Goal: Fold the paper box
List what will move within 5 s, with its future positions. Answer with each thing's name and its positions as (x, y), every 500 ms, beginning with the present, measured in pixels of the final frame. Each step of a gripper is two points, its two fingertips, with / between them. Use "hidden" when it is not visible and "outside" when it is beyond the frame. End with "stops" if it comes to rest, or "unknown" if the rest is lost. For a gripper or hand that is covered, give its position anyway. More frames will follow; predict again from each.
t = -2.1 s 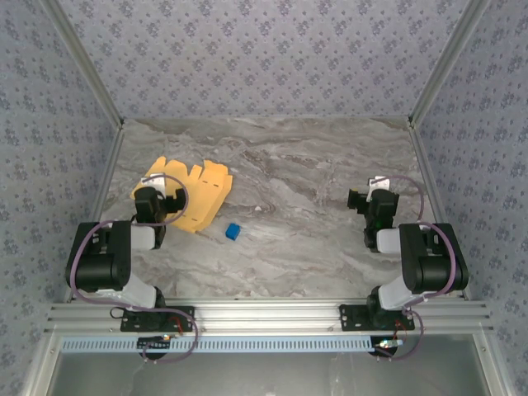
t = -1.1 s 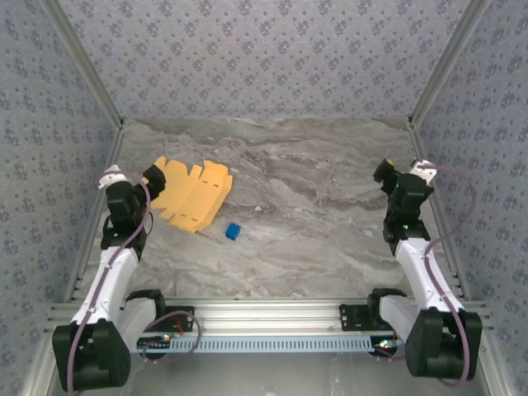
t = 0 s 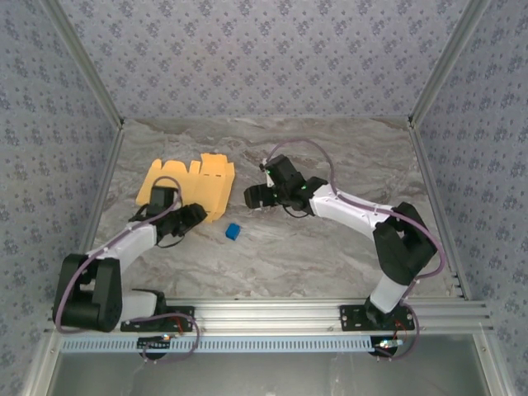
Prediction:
orange paper box: (189, 187) (195, 185) (200, 183) (200, 183) (199, 183) (220, 163) (262, 130) (289, 140) (276, 167) (270, 180) (268, 187)
robot's left gripper: (193, 223)/(203, 215) (236, 209)/(248, 203) (189, 186)/(204, 177) (187, 202)/(202, 192) (188, 204)/(203, 194) (186, 198)/(202, 187) (182, 166)/(200, 156) (203, 141)/(225, 142) (228, 133)/(245, 154) (247, 153)/(251, 164) (247, 159)/(247, 159)
robot's right gripper: (250, 197)/(273, 192) (276, 197)/(299, 196) (251, 178)/(270, 178) (240, 181)/(252, 182) (234, 181)/(240, 182) (242, 177)/(242, 177) (291, 127)/(291, 127) (332, 136)/(333, 135) (312, 159)/(313, 159) (307, 169)/(307, 168) (309, 166)/(309, 165)

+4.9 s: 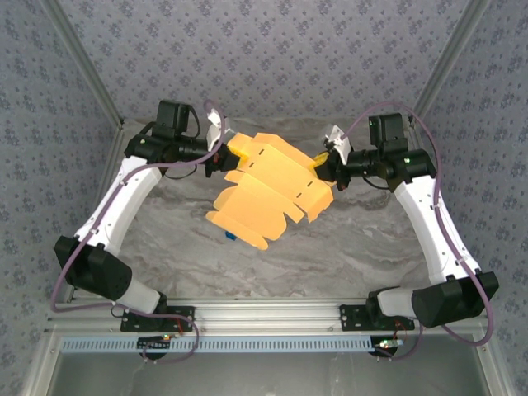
orange paper box: (268, 186) (268, 189) (267, 191) (266, 193) (264, 193) (264, 192) (267, 199) (290, 217) (290, 210) stops
robot's left gripper: (246, 158)/(247, 159) (246, 162)/(246, 162) (246, 165)/(246, 165) (246, 164)/(246, 164) (246, 159)/(246, 159) (248, 158)/(248, 158) (240, 163)/(245, 164) (229, 175)/(239, 176) (270, 202)/(278, 205) (285, 211)/(289, 212) (289, 210)/(290, 210)
robot's right gripper: (310, 168)/(310, 167) (301, 170)/(304, 163) (300, 163)/(303, 157) (297, 161)/(298, 160) (295, 159)/(295, 159) (296, 160)/(296, 160) (299, 174)/(299, 174) (316, 197)/(316, 197) (315, 191)/(315, 191) stops

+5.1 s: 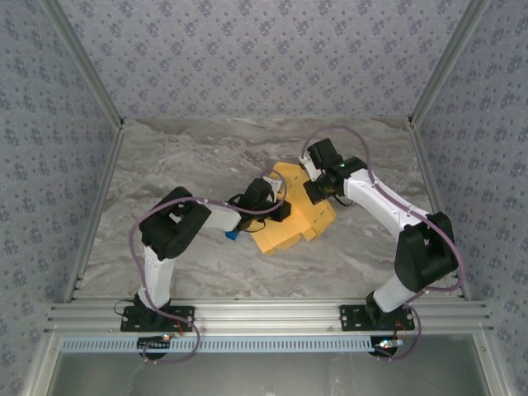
orange paper box: (291, 208) (287, 210) (287, 210) (286, 208) (286, 205) (284, 204) (281, 202) (279, 200) (279, 199) stops
robot's left gripper: (289, 208)/(291, 208) (291, 205)/(292, 205) (289, 205)/(291, 205) (277, 205)/(281, 204) (255, 195)/(262, 194) (242, 191)/(249, 189) (239, 182)/(249, 181) (258, 169)/(268, 169) (255, 189)/(265, 193) (258, 181)/(269, 190) (252, 167)/(266, 177)
robot's right gripper: (316, 190)/(316, 190) (302, 195)/(302, 195) (304, 193)/(305, 193) (305, 187)/(305, 187) (304, 184)/(304, 184) (300, 182)/(300, 182) (307, 176)/(307, 176) (303, 182)/(303, 182) (308, 175)/(308, 175) stops

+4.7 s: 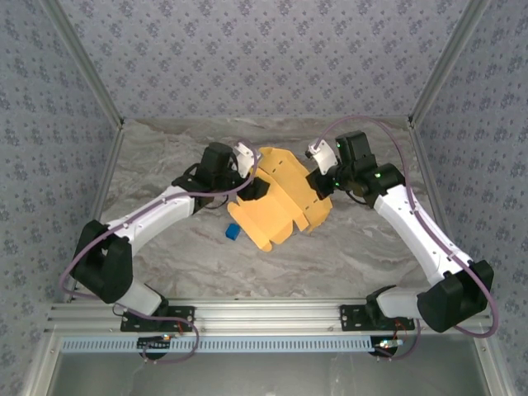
orange paper box: (280, 197) (280, 196) (278, 194) (277, 186) (278, 191) (279, 200) (279, 203) (276, 205) (274, 204) (277, 202) (285, 207)
robot's left gripper: (256, 174)/(268, 184) (256, 171)/(268, 180) (265, 179)/(272, 184) (268, 180)/(276, 186) (264, 183)/(272, 190) (256, 168)/(264, 175) (256, 163)/(265, 169) (266, 165)/(273, 170) (274, 168)/(280, 174) (258, 169)/(267, 175) (226, 175)/(238, 176)
robot's right gripper: (309, 178)/(309, 178) (307, 178)/(307, 178) (309, 175)/(309, 175) (303, 171)/(304, 171) (308, 172)/(308, 172) (303, 178)/(303, 178) (301, 179)/(301, 179) (298, 179)/(298, 178) (295, 177)/(295, 177) (299, 175)/(299, 174) (299, 178)/(299, 178)

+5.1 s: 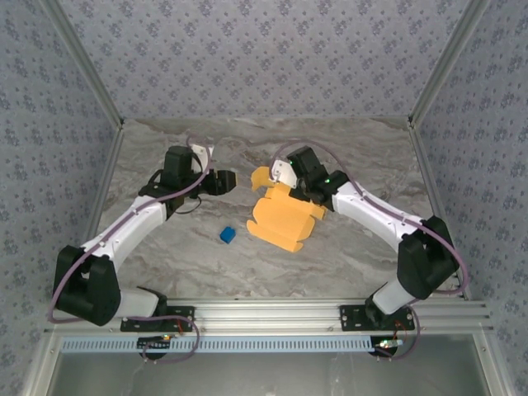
robot's left gripper: (223, 177)/(236, 178) (221, 178)/(233, 177) (226, 176)/(239, 177) (240, 175)/(249, 178) (251, 177)/(259, 181) (258, 176)/(265, 181) (261, 176)/(267, 181) (267, 175)/(272, 180) (265, 179)/(272, 185) (261, 181)/(269, 188) (258, 180)/(267, 188)

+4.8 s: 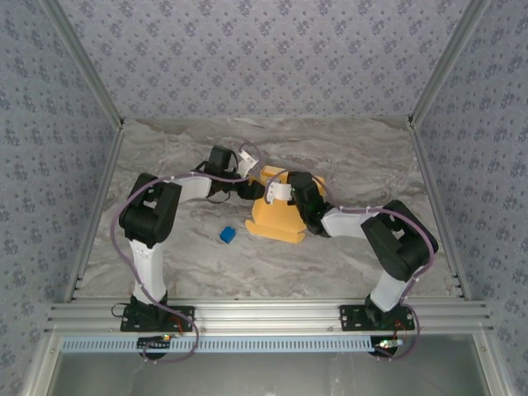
robot's left gripper: (258, 183)/(267, 190) (258, 178)/(268, 186) (258, 176)/(267, 182) (258, 175)/(266, 180) (259, 175)/(265, 178) (257, 171)/(262, 173) (256, 170)/(265, 173) (253, 175)/(265, 180) (251, 179)/(263, 185) (254, 175)/(265, 179) (255, 175)/(264, 178)

